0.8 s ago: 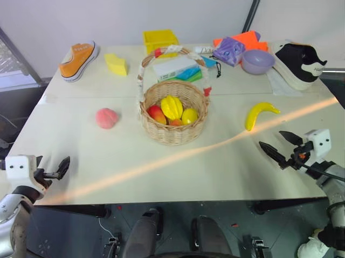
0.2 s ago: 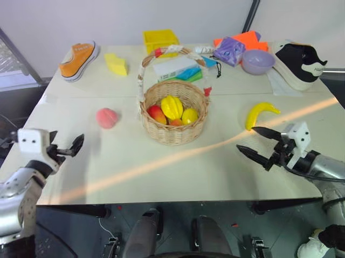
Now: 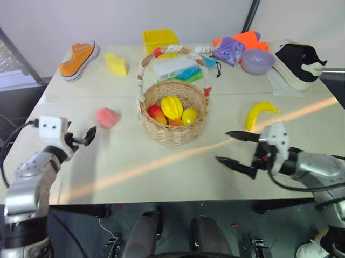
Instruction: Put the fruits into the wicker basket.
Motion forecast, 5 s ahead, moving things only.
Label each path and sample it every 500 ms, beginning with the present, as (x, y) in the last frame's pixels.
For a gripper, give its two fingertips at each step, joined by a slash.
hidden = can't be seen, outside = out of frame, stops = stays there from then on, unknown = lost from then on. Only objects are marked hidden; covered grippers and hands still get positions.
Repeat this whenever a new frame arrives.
pink peach: (107, 118) (106, 117) (110, 108) (142, 101) (185, 101) (186, 100) (187, 99) (185, 98) (184, 98) (182, 98) (184, 96)
yellow banana: (258, 112) (258, 112) (258, 112) (258, 112) (258, 111) (262, 102) (265, 94) (205, 99) (164, 106) (160, 107) (162, 104)
left gripper: (71, 121)/(96, 126) (86, 115)/(107, 119) (99, 103)/(119, 110) (133, 91)/(152, 104) (171, 89)/(189, 107) (166, 101)/(182, 121) (160, 112)/(175, 136) (136, 109)/(152, 130) (129, 109)/(145, 131) (135, 105)/(152, 127) (139, 106)/(156, 127)
right gripper: (215, 157)/(225, 133) (198, 164)/(206, 135) (190, 162)/(198, 132) (202, 143)/(215, 118) (224, 122)/(241, 107) (240, 115)/(251, 105) (255, 108)/(261, 102) (204, 114)/(214, 106) (166, 114)/(174, 102) (195, 99)/(206, 89) (198, 88)/(206, 84)

